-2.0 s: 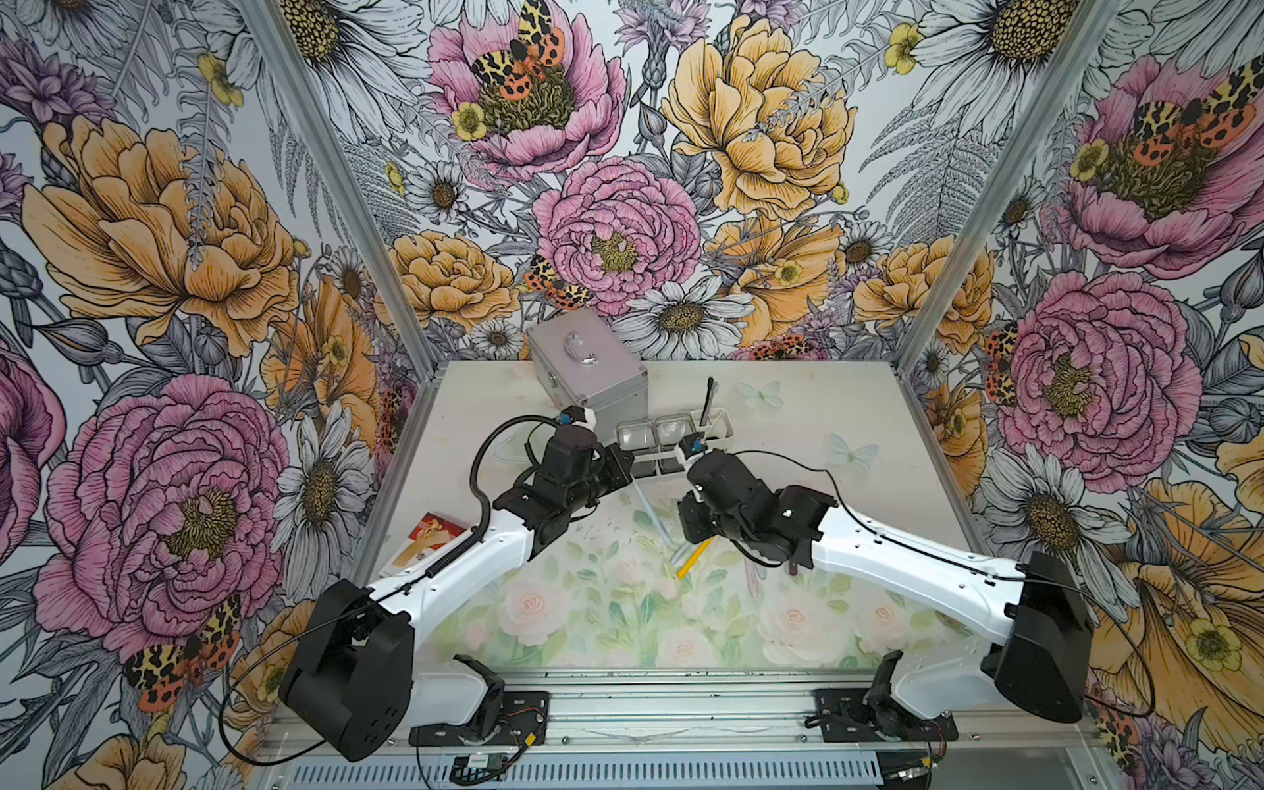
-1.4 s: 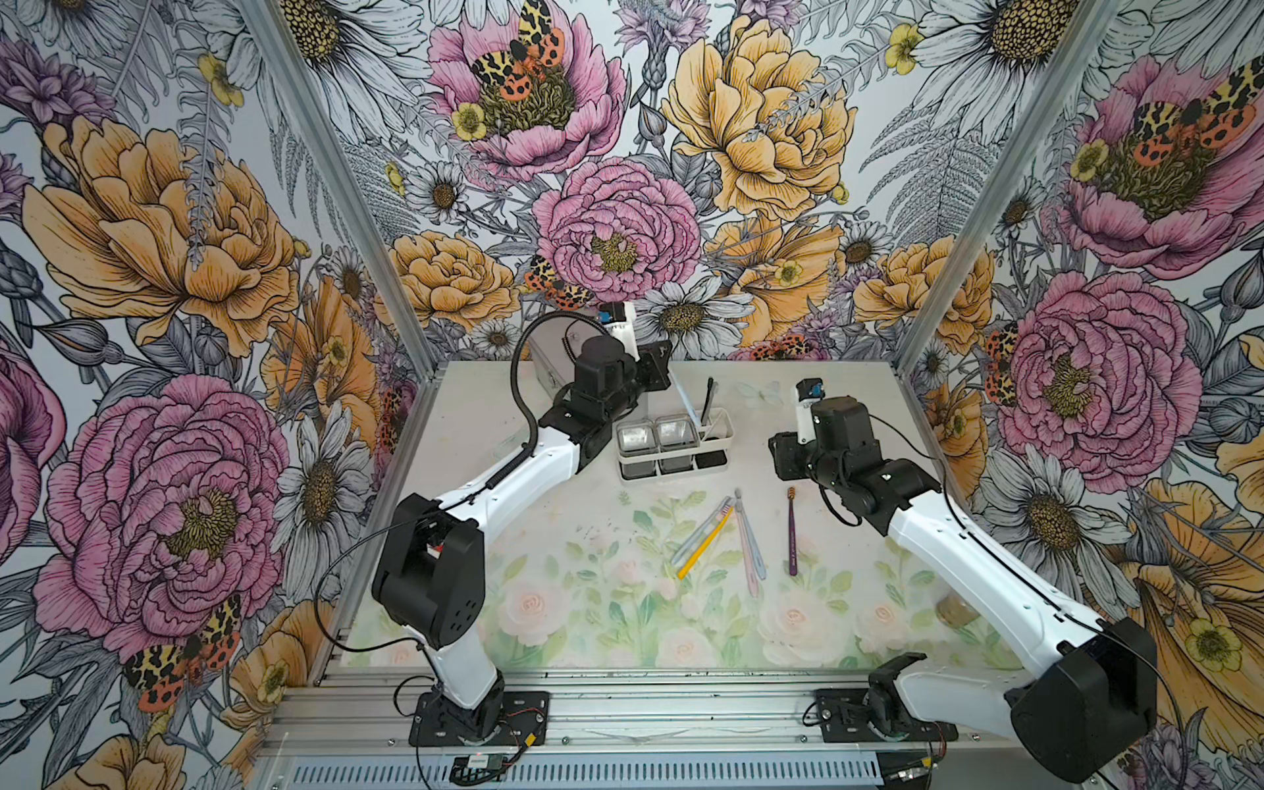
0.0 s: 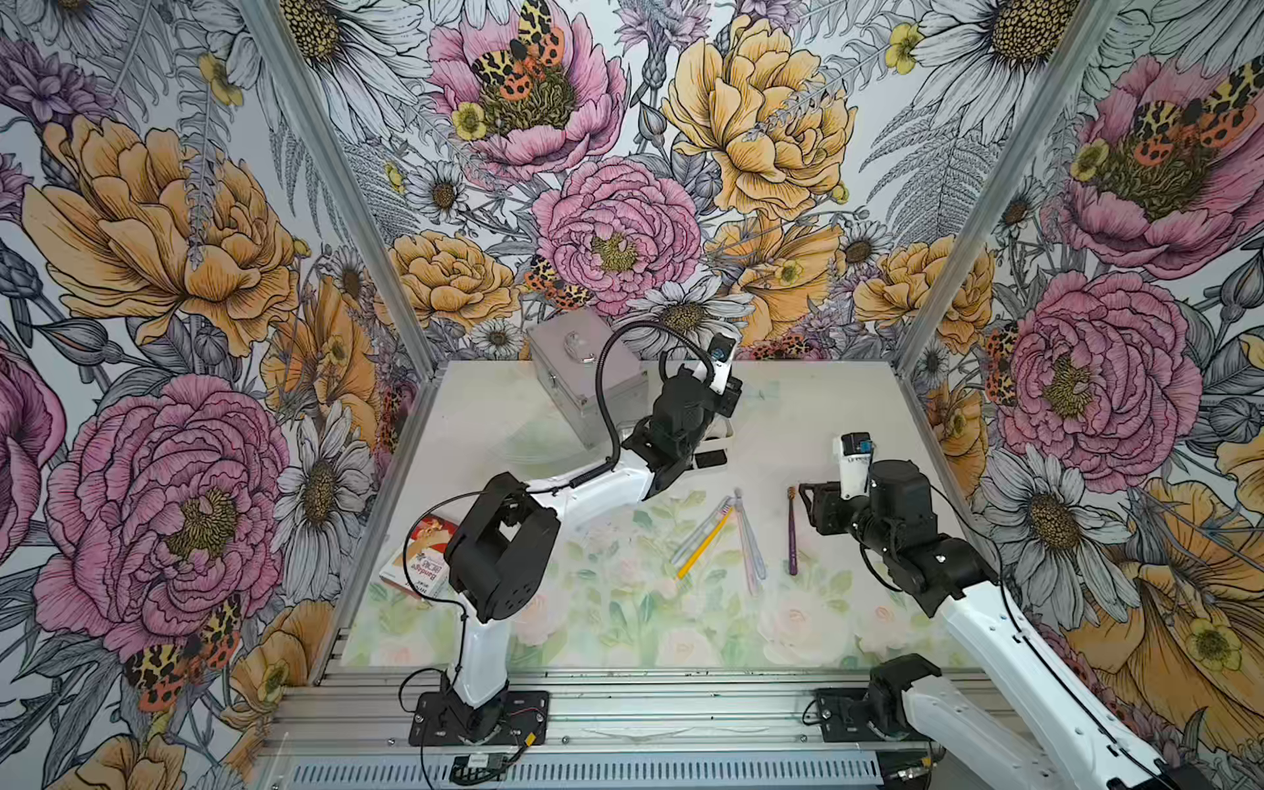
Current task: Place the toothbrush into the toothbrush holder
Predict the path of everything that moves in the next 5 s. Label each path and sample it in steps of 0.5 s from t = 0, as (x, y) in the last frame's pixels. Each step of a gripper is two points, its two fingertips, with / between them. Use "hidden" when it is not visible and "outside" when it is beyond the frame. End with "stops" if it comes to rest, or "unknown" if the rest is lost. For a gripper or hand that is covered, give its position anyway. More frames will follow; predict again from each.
robot's left gripper: (729, 351)/(731, 352) (700, 346)/(702, 347) (704, 350)/(706, 351) (712, 354)/(714, 354) (722, 357)/(725, 358) (721, 360)/(724, 361) (719, 379)/(721, 380) (718, 391)/(720, 392) (719, 393)/(721, 394) (712, 397)/(729, 403) (709, 395)/(732, 404)

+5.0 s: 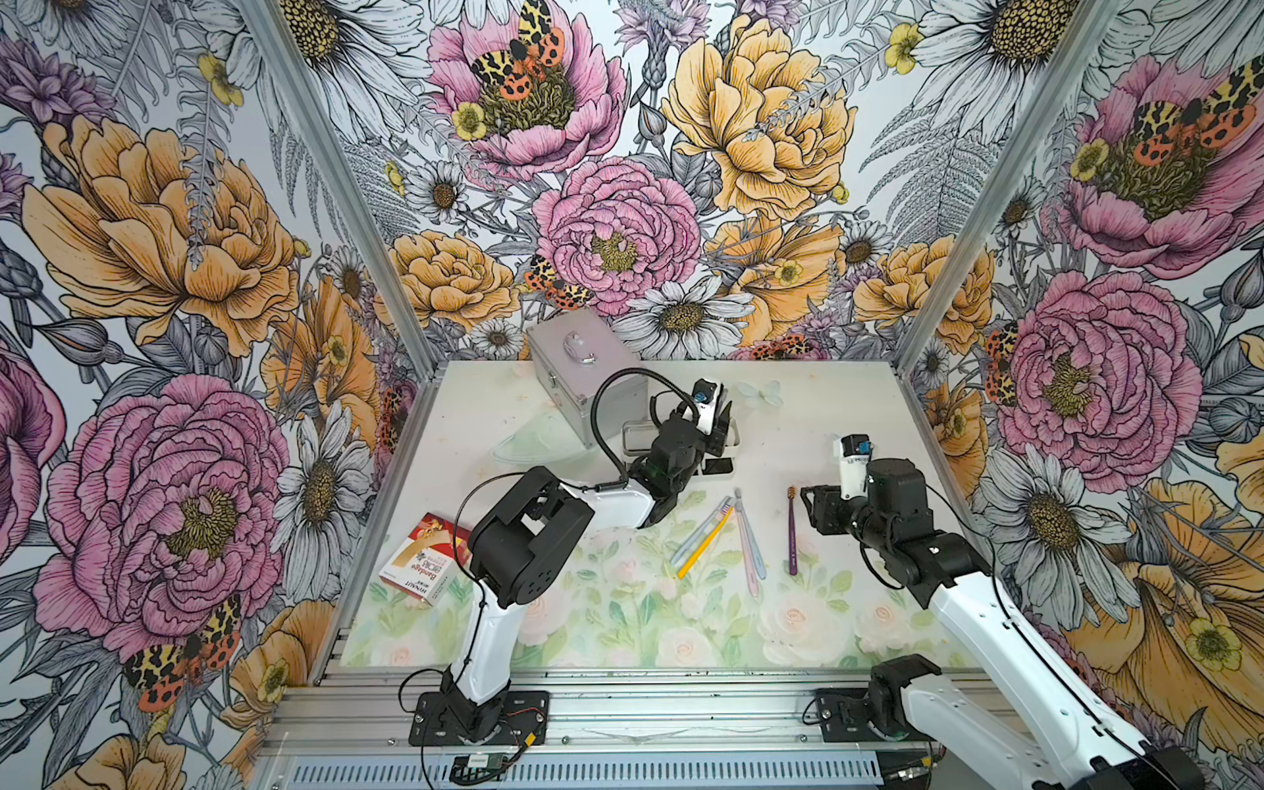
robot's left gripper: (709, 395)/(732, 404) (706, 392)/(735, 403) (687, 449)/(716, 457) (658, 490)/(688, 495) (655, 514)/(685, 522) (683, 516)/(711, 528) (688, 521)/(714, 534) (687, 522)/(712, 534) (690, 525)/(702, 530) (688, 528)/(697, 532) (692, 518)/(703, 523)
robot's right gripper: (803, 492)/(829, 491) (789, 499)/(813, 498) (767, 520)/(790, 519) (750, 512)/(771, 509) (752, 489)/(774, 489) (766, 491)/(788, 491) (781, 485)/(805, 487) (794, 481)/(818, 484) stops

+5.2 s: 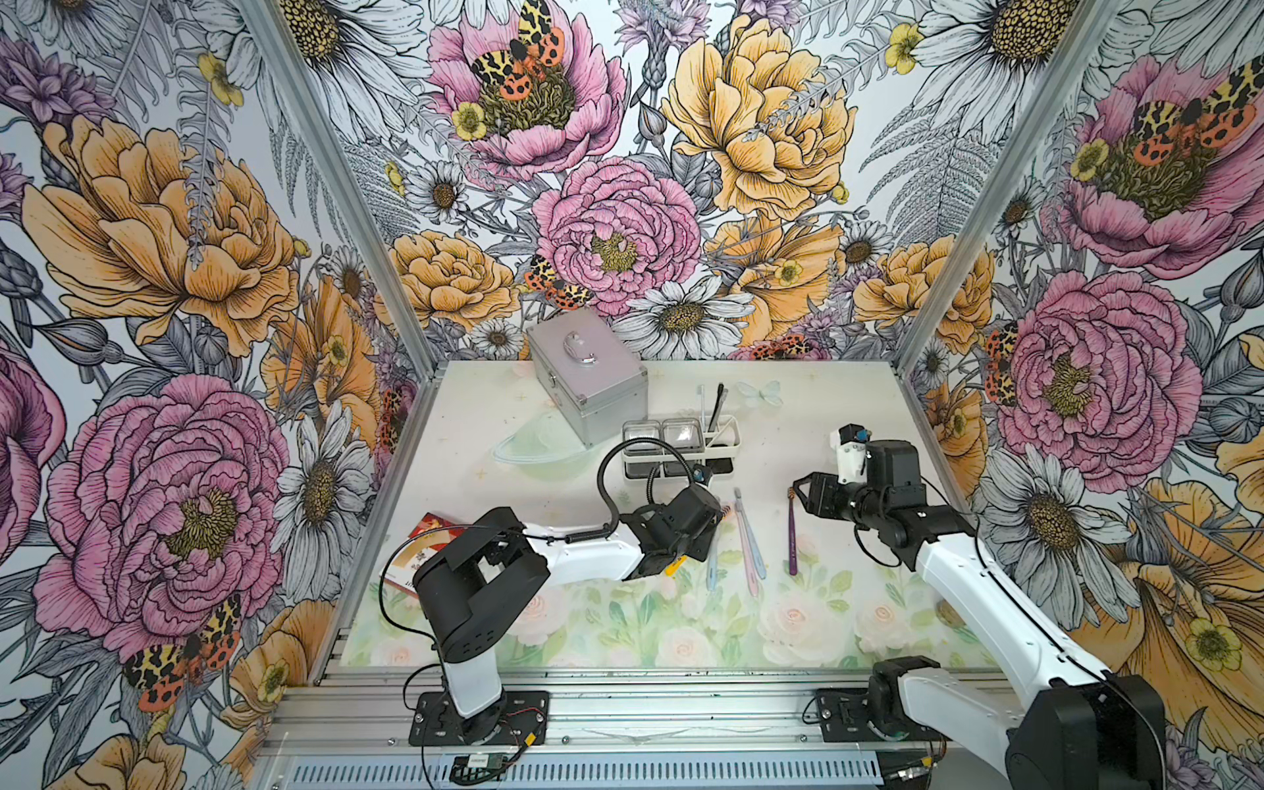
light blue toothbrush: hidden hidden hidden hidden (707, 543) (720, 530) (729, 523) (739, 523) (742, 522) (748, 521) (755, 515)
robot's left gripper: (691, 520)/(709, 527) (708, 544)/(725, 553) (714, 542)/(730, 550) (716, 539)/(719, 540) (705, 541)/(708, 543) (719, 522)/(722, 523) (730, 510)/(734, 511) (741, 516)/(744, 518) (747, 512)/(750, 514) (743, 509)/(754, 514) (727, 491)/(748, 502)
robot's right gripper: (795, 485)/(818, 488) (795, 487)/(818, 491) (794, 488)/(817, 491) (796, 487)/(820, 490) (789, 490)/(811, 493) (773, 497)/(792, 500) (750, 486)/(767, 488) (746, 480)/(760, 483) (747, 473)/(748, 474) (749, 476)/(750, 476) (759, 471)/(761, 471)

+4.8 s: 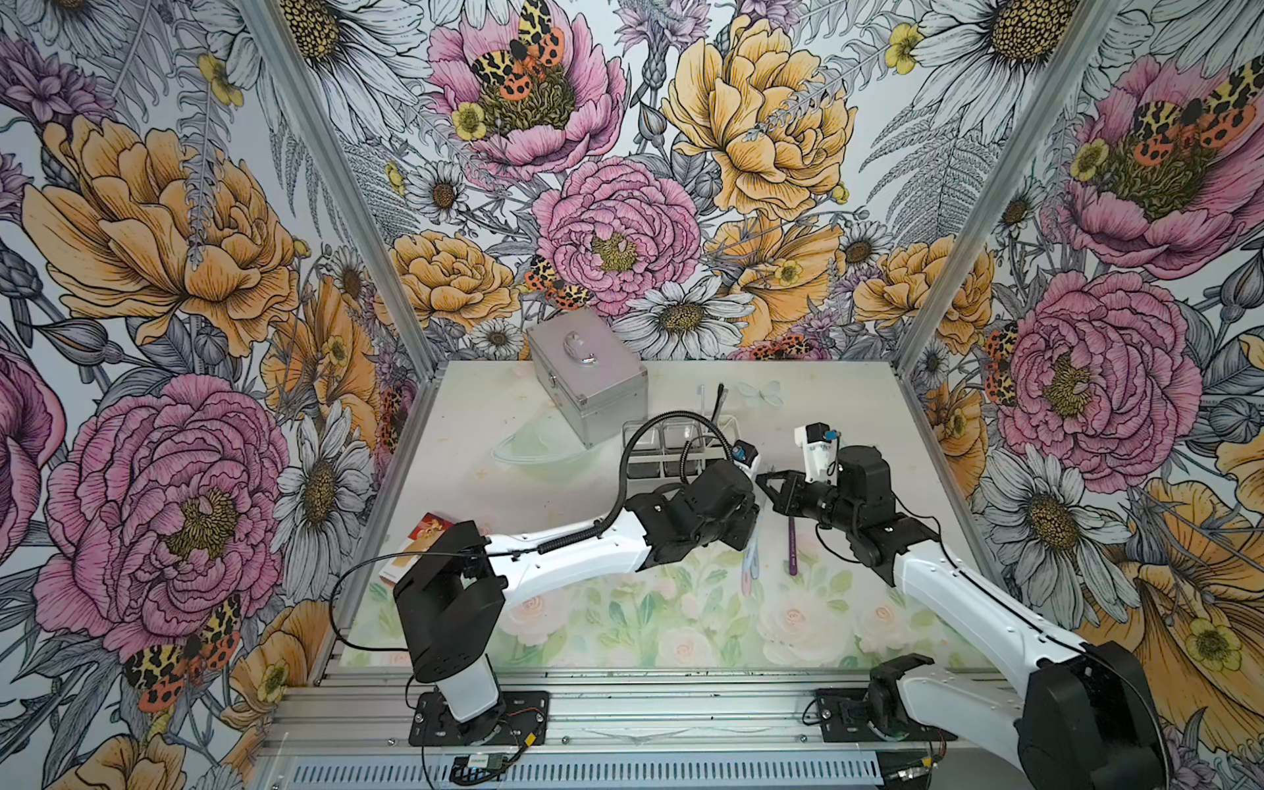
light blue toothbrush: (752, 521) (759, 504) (755, 479) (747, 439) (741, 416) (735, 413) (730, 413) (724, 418) (718, 425) stops
robot's left gripper: (737, 501)/(757, 512) (713, 489)/(737, 501) (674, 496)/(699, 508) (666, 495)/(691, 509) (675, 503)/(699, 517) stops
robot's right gripper: (757, 478)/(759, 479) (762, 462)/(764, 462) (758, 433)/(760, 433) (747, 387)/(749, 387) (753, 353)/(755, 353) (750, 351)/(752, 351) (742, 358)/(744, 358) (736, 365)/(738, 365) (727, 374)/(729, 374) stops

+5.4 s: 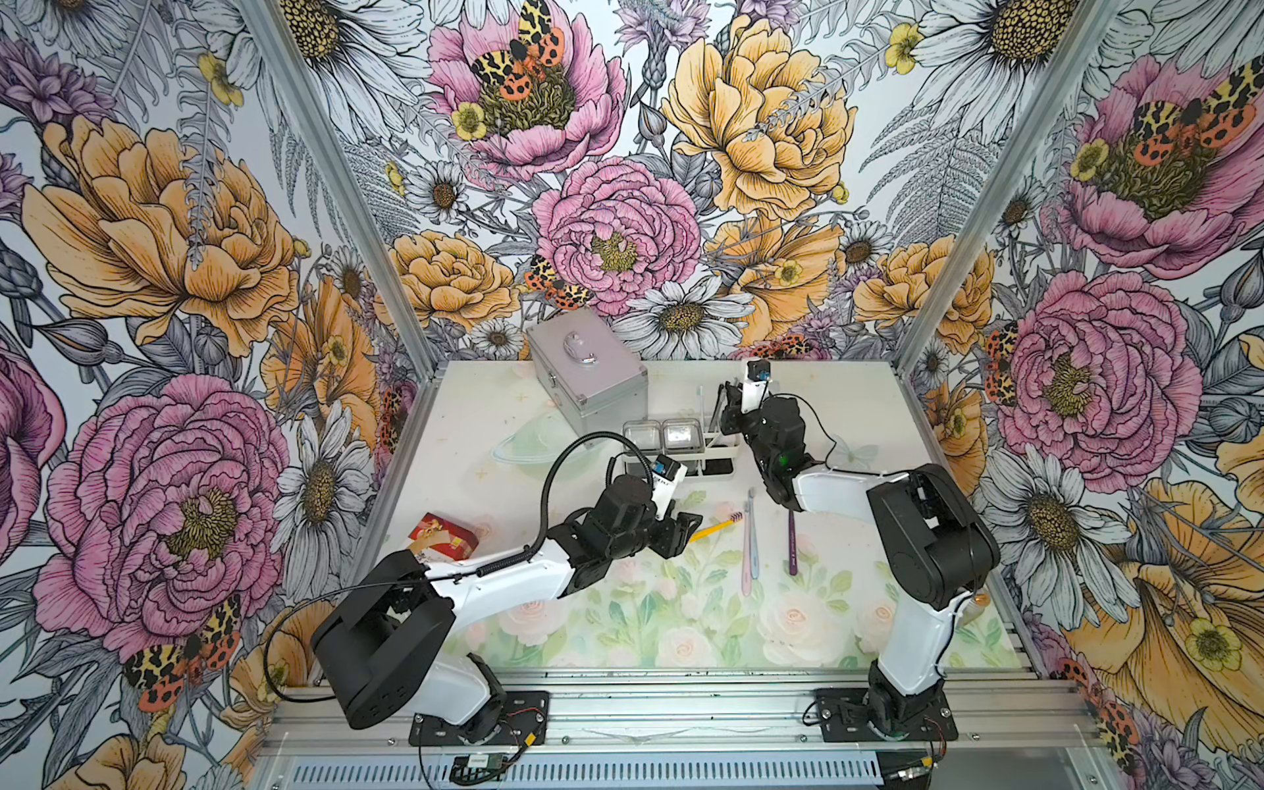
robot's left gripper: (676, 505)/(701, 520) (676, 505)/(701, 520) (676, 506)/(701, 521) (671, 505)/(697, 520) (697, 507)/(722, 529) (697, 514)/(719, 539) (684, 526)/(703, 544) (696, 535)/(700, 539) stops
robot's right gripper: (728, 383)/(734, 382) (726, 384)/(735, 383) (722, 385)/(740, 383) (745, 366)/(771, 366) (801, 381)/(832, 387) (833, 433)/(866, 441) (821, 446)/(852, 452) (814, 455)/(843, 462) (808, 464)/(836, 471) (792, 485)/(818, 492) (785, 483)/(808, 490)

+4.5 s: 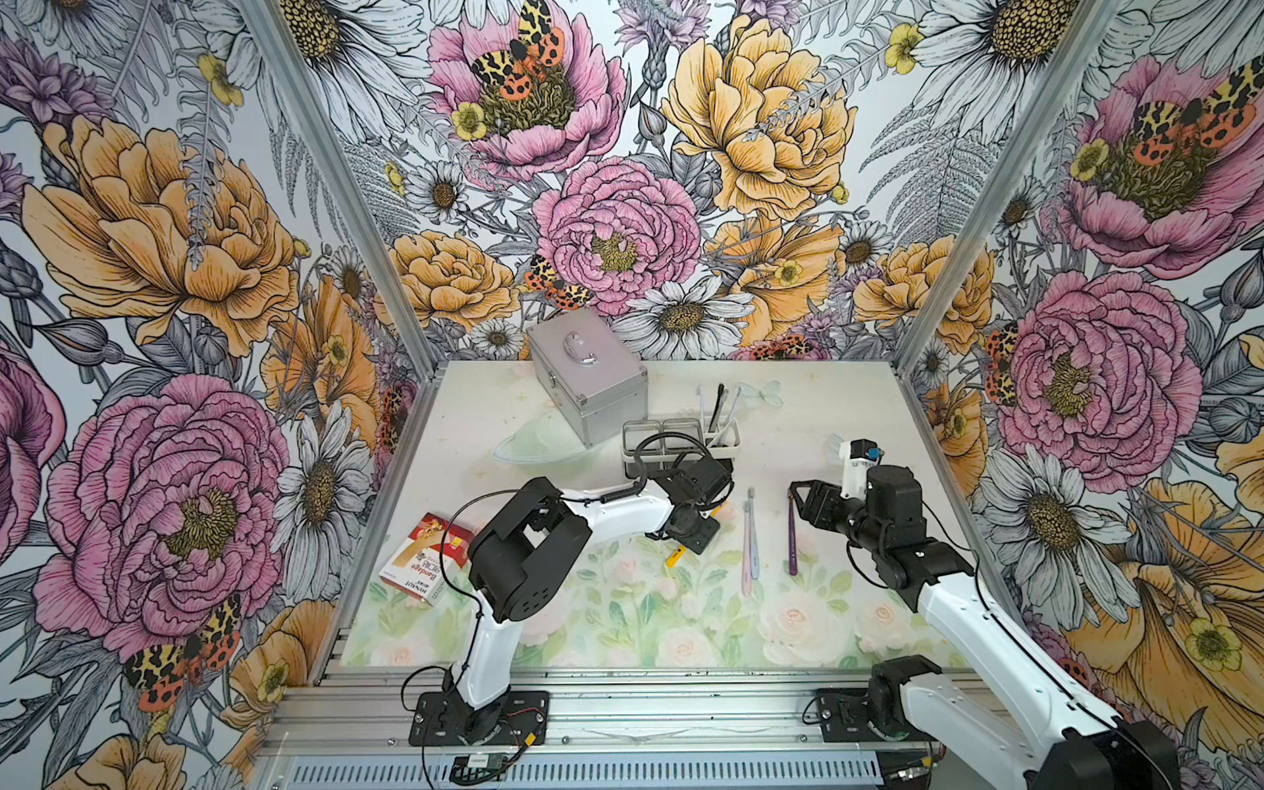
yellow toothbrush: (695, 535) (692, 536) (691, 532) (694, 521) (707, 519) (713, 508) (715, 506) (723, 481) (734, 432) (732, 416) (725, 409)
robot's left gripper: (694, 533)/(697, 535) (689, 536)/(692, 538) (689, 531)/(692, 534) (692, 512)/(696, 514) (708, 514)/(711, 517) (716, 503)/(719, 506) (712, 502)/(715, 504) (691, 505)/(709, 520) (686, 520)/(706, 541) (680, 516)/(702, 536) (675, 515)/(700, 537)
robot's right gripper: (792, 485)/(818, 492) (785, 483)/(808, 490) (766, 490)/(788, 496) (750, 489)/(771, 495) (738, 473)/(756, 478) (728, 470)/(741, 474) (722, 462)/(723, 463) (732, 447)/(734, 448) (749, 382)/(751, 382) (737, 372)/(740, 371) (726, 368)/(728, 368)

